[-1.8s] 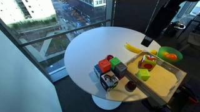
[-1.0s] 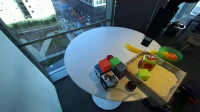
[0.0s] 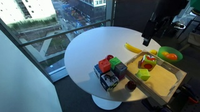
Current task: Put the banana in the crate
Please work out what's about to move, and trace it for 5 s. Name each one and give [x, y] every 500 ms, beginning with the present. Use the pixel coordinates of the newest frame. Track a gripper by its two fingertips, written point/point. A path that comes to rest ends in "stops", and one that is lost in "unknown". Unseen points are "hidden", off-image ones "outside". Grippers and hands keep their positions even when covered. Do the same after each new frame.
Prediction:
gripper: [158, 37]/[146, 45] [161, 41]/[149, 46] [158, 39]/[145, 43] [153, 39]/[141, 42] [151, 37]/[140, 39] [151, 36]/[140, 39] [151, 38]/[139, 40] [144, 39]/[134, 41] [140, 41]/[131, 43] [137, 44]/[129, 47] [136, 45]/[128, 48]

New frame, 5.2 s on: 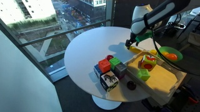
yellow banana: [133, 49] [134, 49] [133, 46] [133, 45] [133, 46] [134, 49] [136, 55] [138, 61] [145, 63] [154, 66] [152, 70]
gripper: [136, 45]/[128, 49] [135, 47]/[130, 49] [133, 45]/[130, 46] [132, 40]/[128, 41] [132, 42]/[128, 43] [133, 47]/[128, 48] [134, 51]/[130, 53] [135, 57]/[131, 59] [143, 59]/[138, 62] [152, 62]/[148, 65] [155, 66]/[149, 70]

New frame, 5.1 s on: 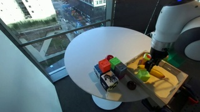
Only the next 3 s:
gripper: [156, 65]/[149, 71] [159, 61]/[149, 68] [161, 56]/[150, 62] [165, 52]/[155, 60] [167, 48]/[156, 56] [173, 37]/[162, 44] [180, 30]/[169, 35]

